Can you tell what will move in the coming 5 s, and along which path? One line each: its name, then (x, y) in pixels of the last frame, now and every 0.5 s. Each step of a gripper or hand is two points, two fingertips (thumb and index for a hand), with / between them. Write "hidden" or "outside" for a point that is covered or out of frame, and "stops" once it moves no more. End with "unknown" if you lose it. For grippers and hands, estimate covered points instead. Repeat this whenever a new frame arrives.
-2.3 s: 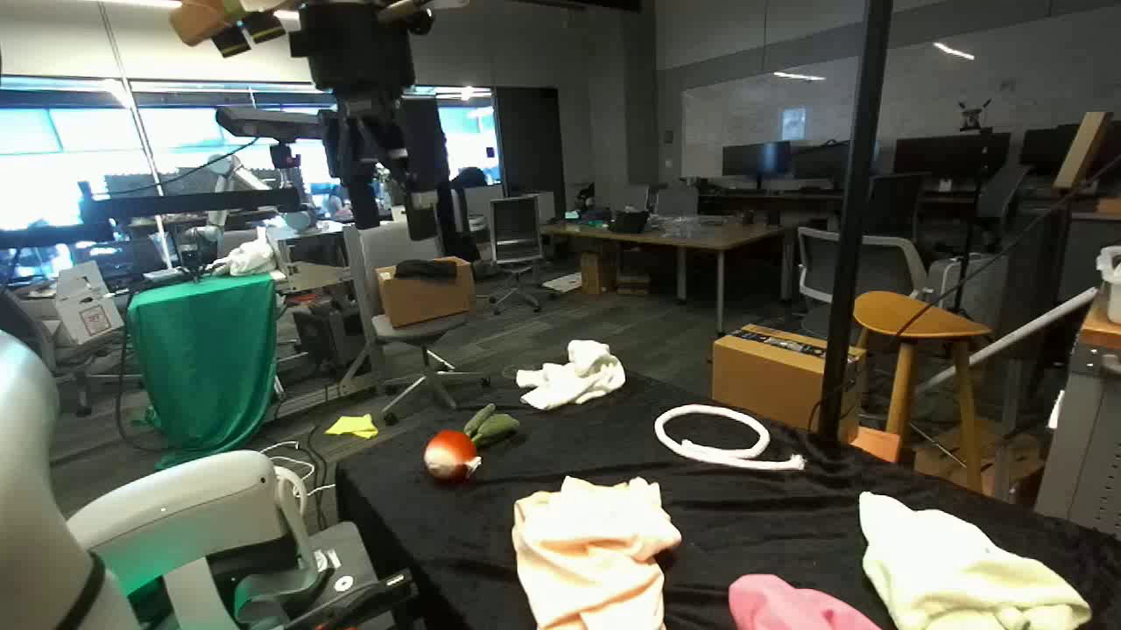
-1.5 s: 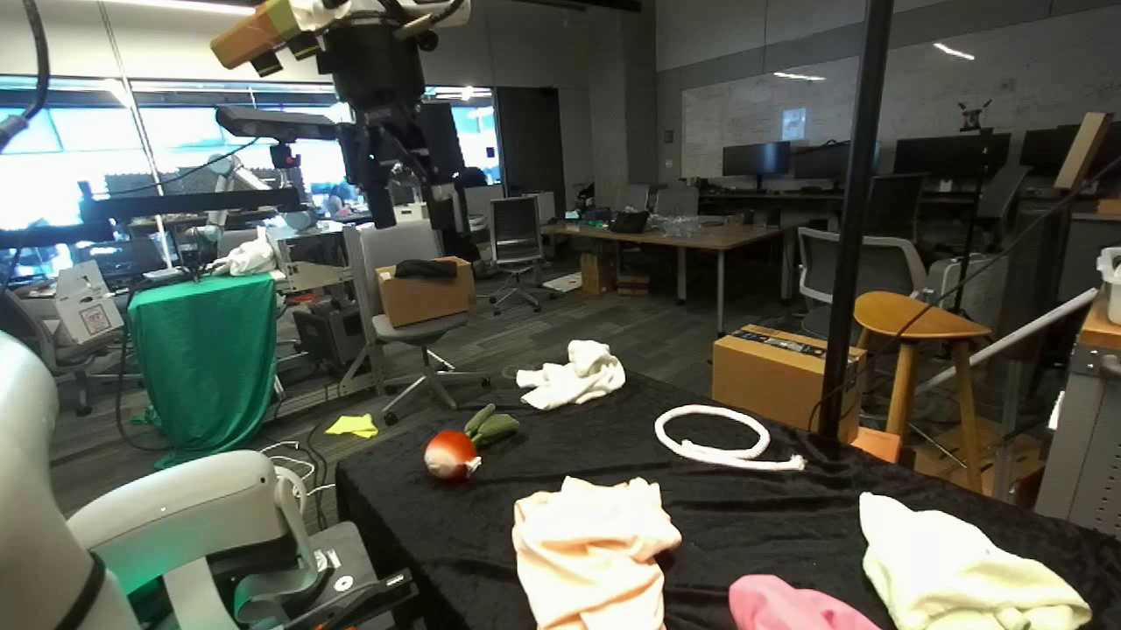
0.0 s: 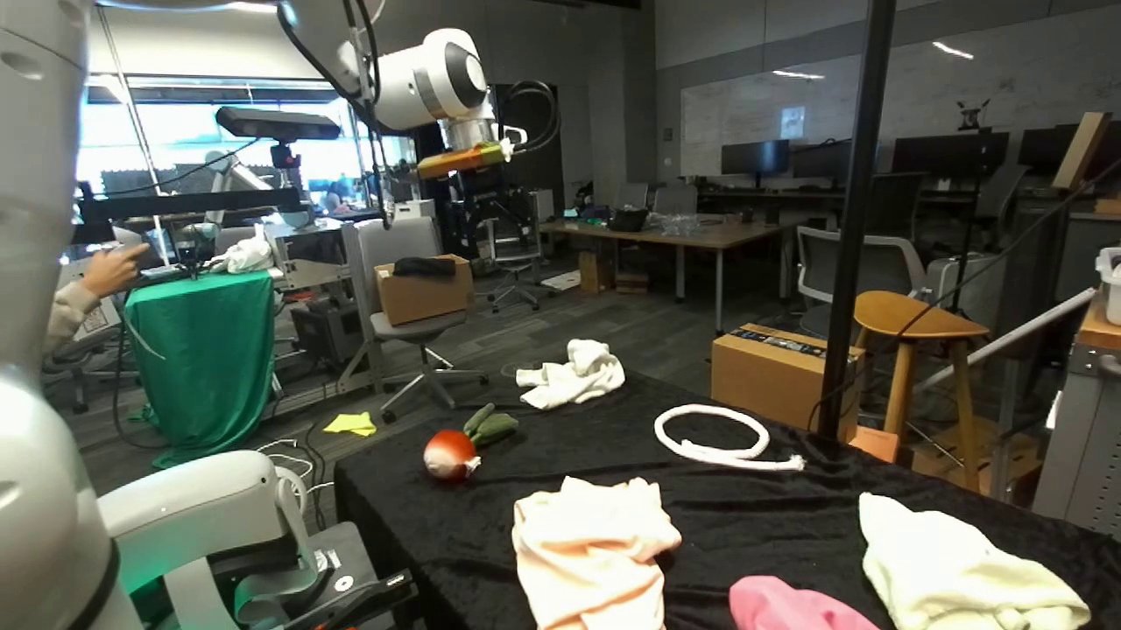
white towel: (573, 374) (573, 374) (573, 374) (573, 374) (573, 374) (573, 375) (573, 375) (577, 364) (580, 353) (607, 341) (673, 336)
human hand: (116, 248)/(147, 247) (129, 284)/(162, 280) (141, 318)/(176, 312) (144, 341)/(181, 337) (129, 358)/(164, 351) (118, 370)/(150, 361) (116, 371)/(144, 364) outside outside outside outside
gripper: (525, 246)/(480, 255) (558, 275)/(516, 282) (575, 304)/(536, 309) (580, 334)/(543, 335) (588, 348)/(552, 349) (610, 360)/(575, 362) (618, 363)/(584, 364) (607, 365)/(590, 365) (595, 338)/(591, 338) (630, 282)/(625, 282) (702, 248)/(697, 248)

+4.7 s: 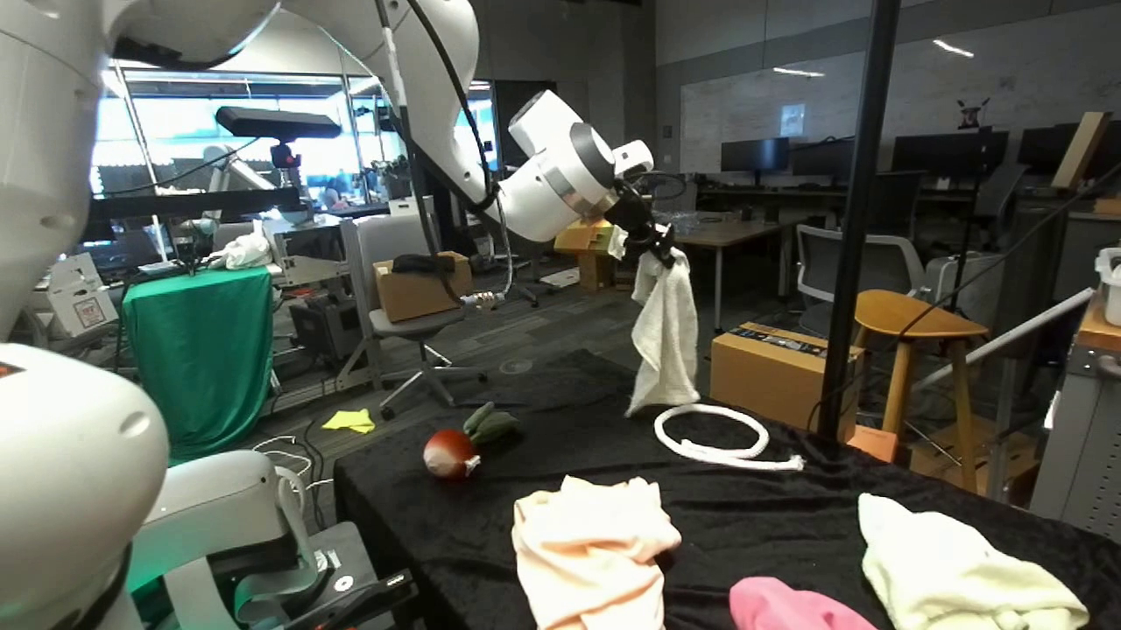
white towel: (664, 333) (681, 339) (683, 370) (685, 415) (687, 430) stops
gripper: (669, 262)/(664, 262) (702, 248)/(697, 248) (678, 281)/(671, 281) (680, 298)/(651, 297) (588, 333)/(551, 328) (502, 380)/(461, 371) (500, 414)/(454, 402) (487, 429)/(444, 409) (477, 424)/(437, 400) (473, 437)/(434, 412) (467, 456)/(427, 430)

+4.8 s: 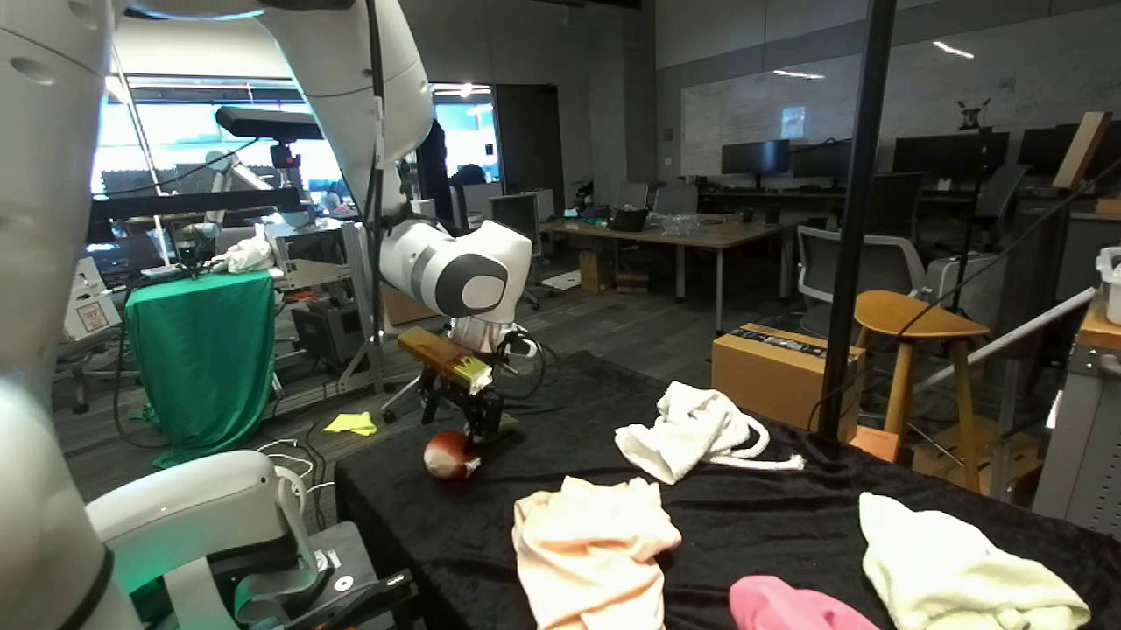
red plush radish with green leaves: (466, 445) (468, 444) (469, 443) (475, 439) (537, 388) (609, 374) (633, 398) (634, 405) (630, 411) stops
gripper: (469, 449)/(429, 423) (469, 461)/(429, 435) (469, 464)/(441, 449) (468, 447)/(458, 442) (529, 384)/(520, 381) (601, 373)/(593, 370) (624, 400)/(618, 396) (615, 408)/(608, 405) (623, 416)/(609, 408) (625, 406)/(595, 389) (618, 398)/(588, 381)

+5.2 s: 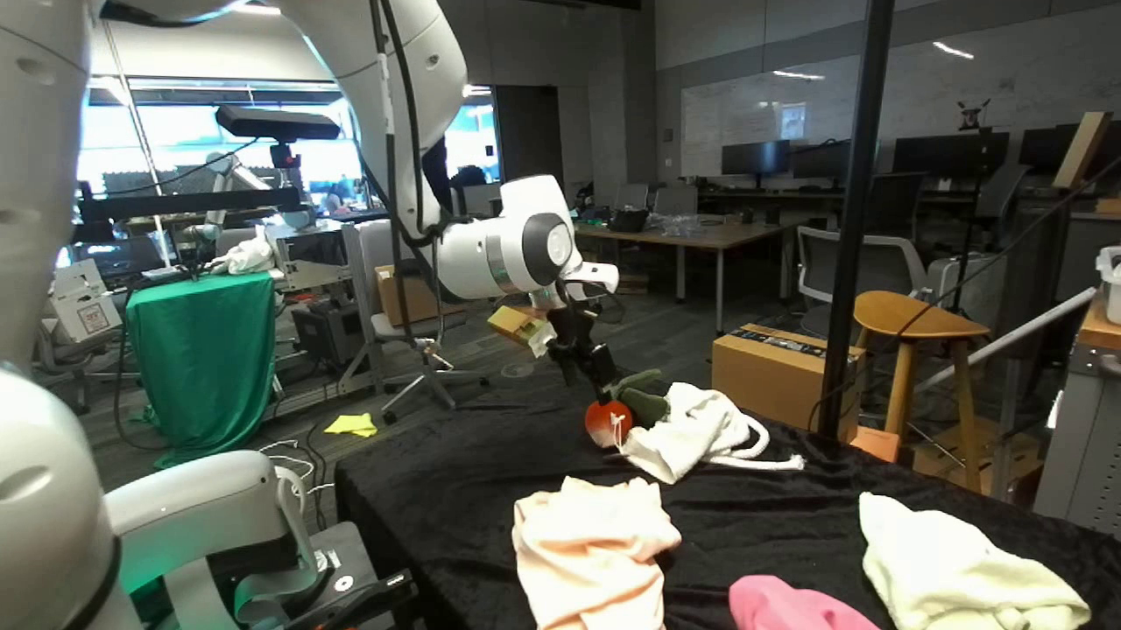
gripper: (606, 400)/(574, 383) (585, 401)/(550, 381) (582, 441)/(550, 412) (577, 493)/(553, 454) (561, 530)/(542, 484) (556, 539)/(537, 492) (549, 541)/(528, 492) (572, 559)/(547, 509) (592, 575)/(566, 523) (582, 570)/(559, 519) (578, 573)/(556, 520)

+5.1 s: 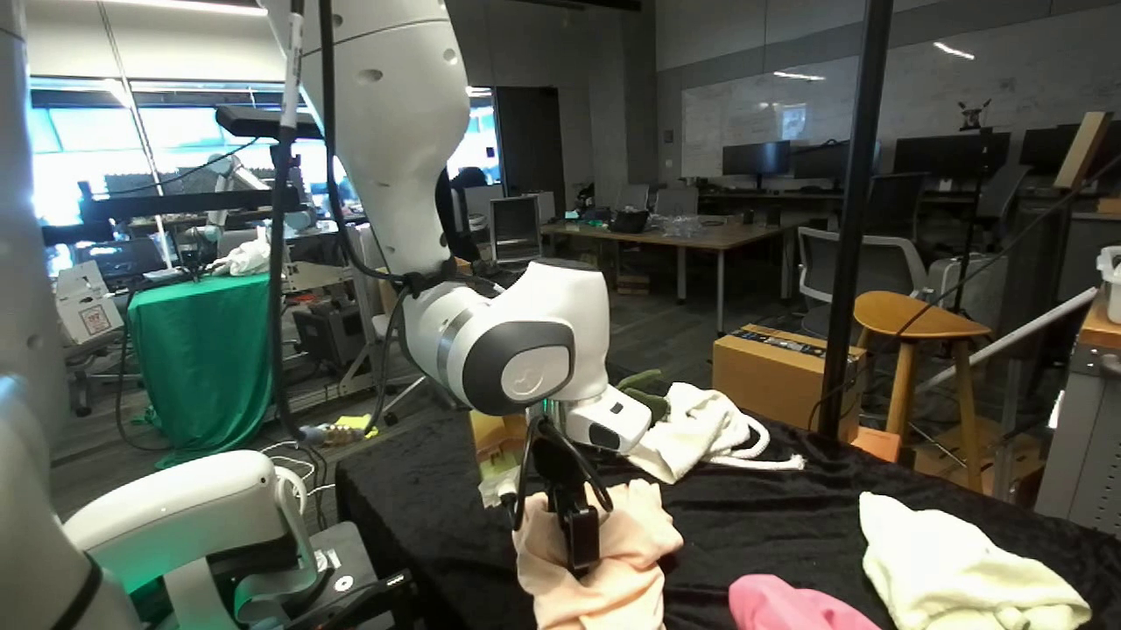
peach cloth: (595, 556) (595, 552) (598, 532) (610, 487) (620, 441) (628, 390) (649, 378) (660, 422) stops
gripper: (578, 572)/(557, 520) (575, 548)/(565, 525) (579, 514)/(576, 509) (604, 441)/(601, 437) (604, 382)/(601, 379) (612, 334)/(609, 332) (638, 310)/(632, 306) (647, 333)/(621, 317) (644, 344)/(608, 328) (692, 350)/(646, 329) (752, 407)/(697, 370)

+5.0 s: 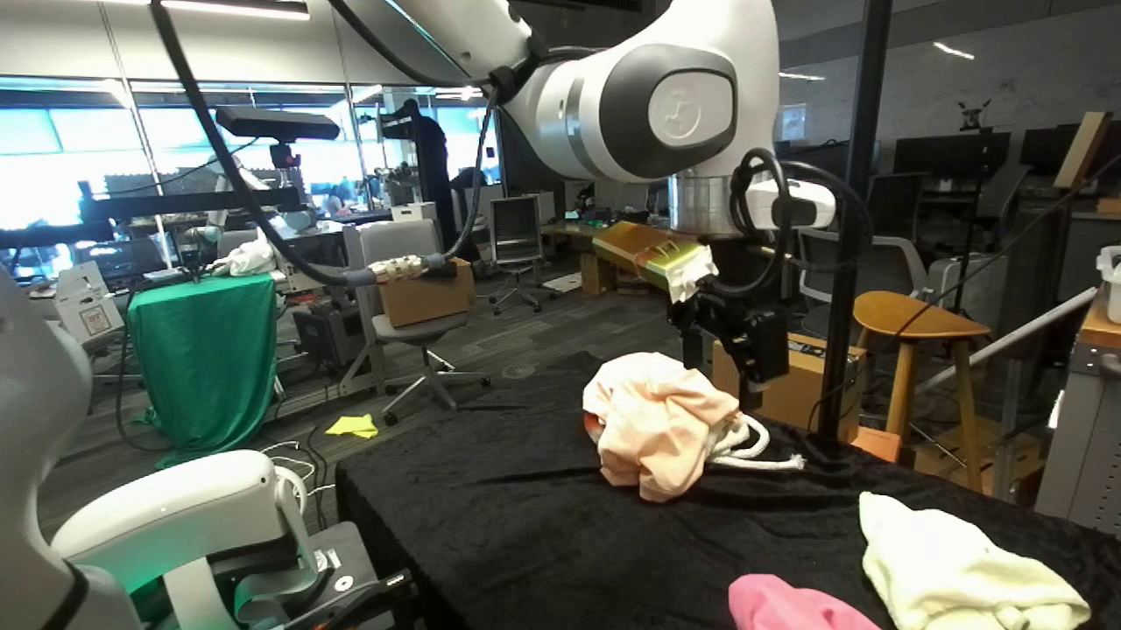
gripper: (752, 407)/(697, 370) (739, 505)/(687, 446) (738, 585)/(688, 518) (769, 628)/(712, 565) outside/(714, 581) outside/(751, 599) outside/(781, 600) outside outside outside (810, 617)/(806, 611)

